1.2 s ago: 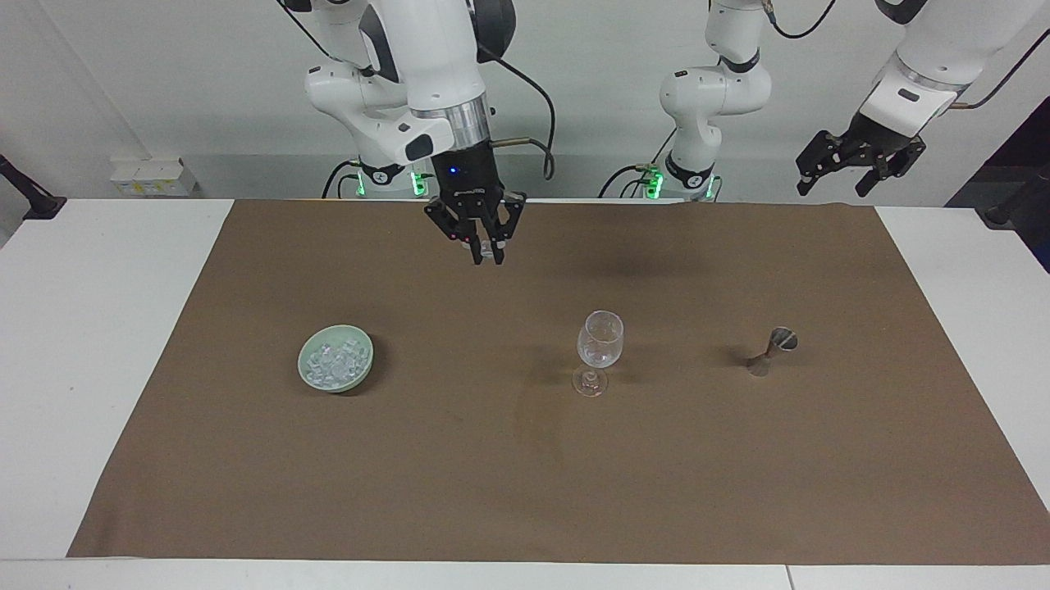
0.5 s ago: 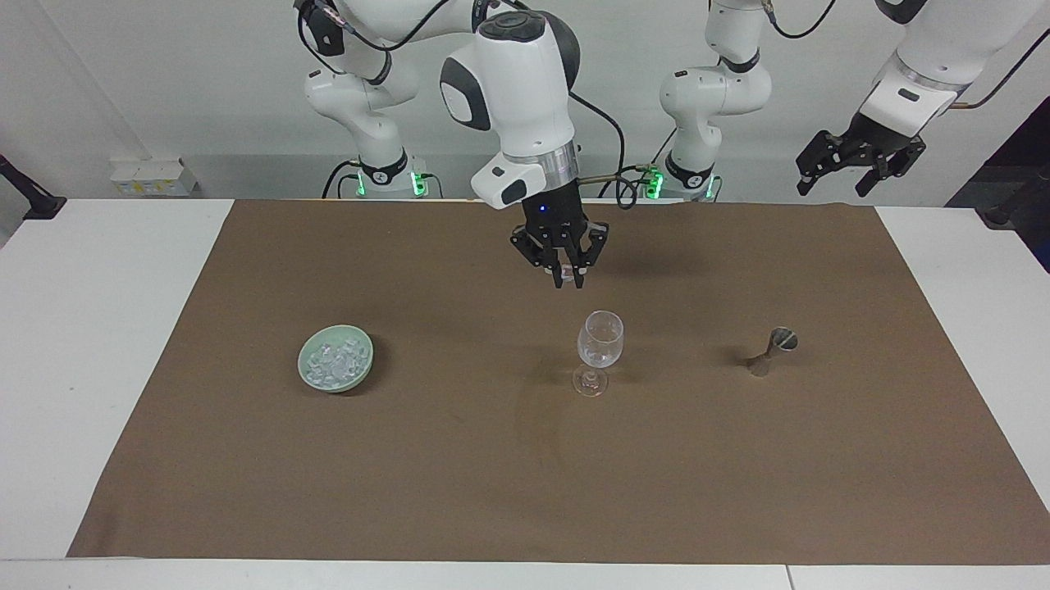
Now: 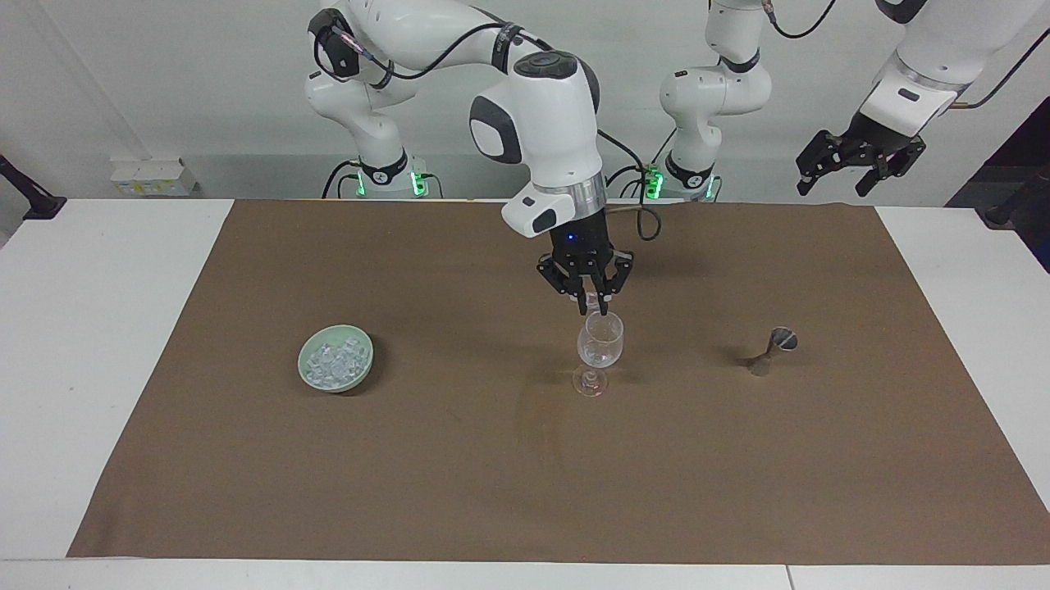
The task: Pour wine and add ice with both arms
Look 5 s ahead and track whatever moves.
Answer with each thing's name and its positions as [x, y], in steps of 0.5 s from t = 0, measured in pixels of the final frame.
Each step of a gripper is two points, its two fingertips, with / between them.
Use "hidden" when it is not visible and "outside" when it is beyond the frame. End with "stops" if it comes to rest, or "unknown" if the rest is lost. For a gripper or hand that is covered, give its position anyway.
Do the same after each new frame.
clear ice cube: [592, 305] [597, 323] [601, 327] [605, 333] [605, 345] [600, 354] stops
robot's right gripper: [585, 312]/[601, 312] [589, 329]/[605, 329] [597, 330]/[613, 330] [595, 336]/[612, 336] [588, 333]/[622, 334] [585, 331]/[621, 331] [526, 304]/[579, 306] [445, 319]/[507, 325] [372, 308]/[431, 314] [319, 257]/[380, 259] [307, 235]/[369, 236]

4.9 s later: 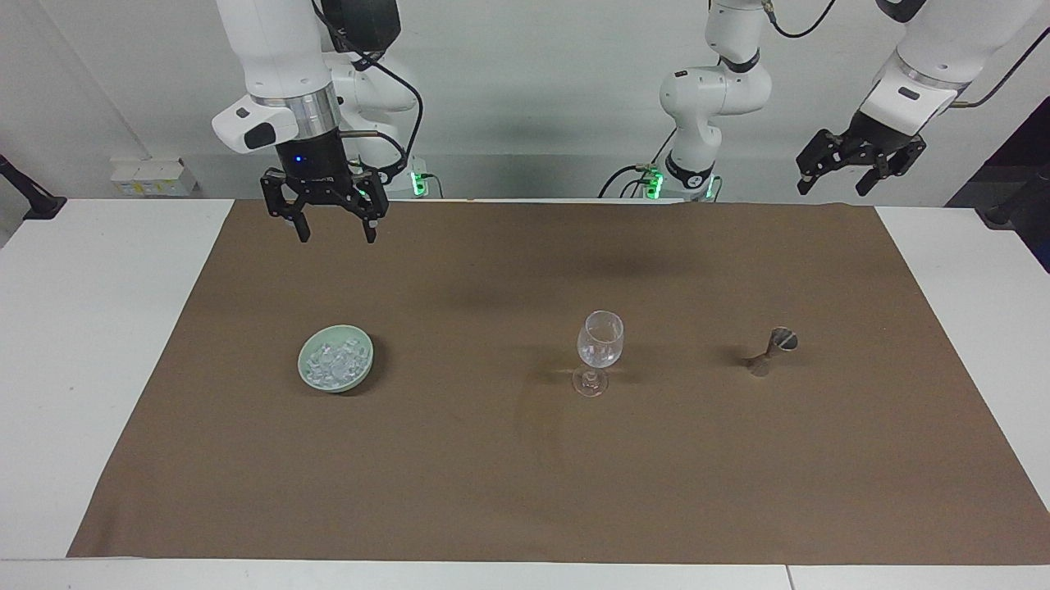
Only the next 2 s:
robot's right gripper: [308, 239]/[369, 240] [295, 217]/[357, 218] [276, 213]/[336, 216] stops

